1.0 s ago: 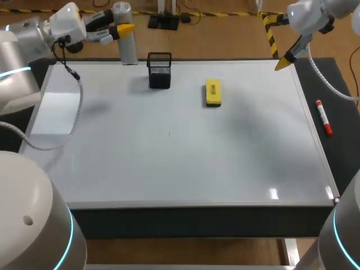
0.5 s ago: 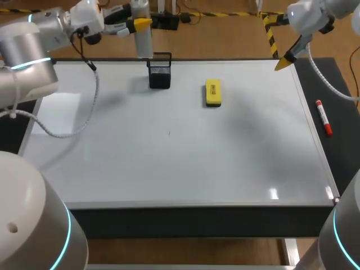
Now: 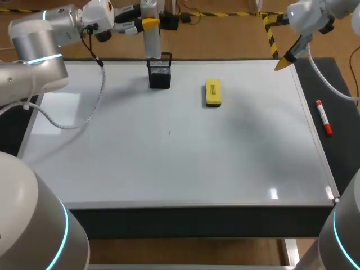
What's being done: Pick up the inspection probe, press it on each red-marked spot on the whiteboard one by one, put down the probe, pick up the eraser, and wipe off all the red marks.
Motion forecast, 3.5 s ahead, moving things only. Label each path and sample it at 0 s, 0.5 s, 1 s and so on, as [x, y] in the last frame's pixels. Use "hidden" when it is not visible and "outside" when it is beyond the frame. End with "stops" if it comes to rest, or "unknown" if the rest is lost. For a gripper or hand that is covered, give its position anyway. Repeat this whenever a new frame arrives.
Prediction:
grey inspection probe: [151, 26] [154, 34] [157, 42] [158, 48] [159, 54] [159, 56] stops
robot's left gripper: [153, 12] [157, 18] [159, 25] [161, 33] [161, 39] [162, 41] stops

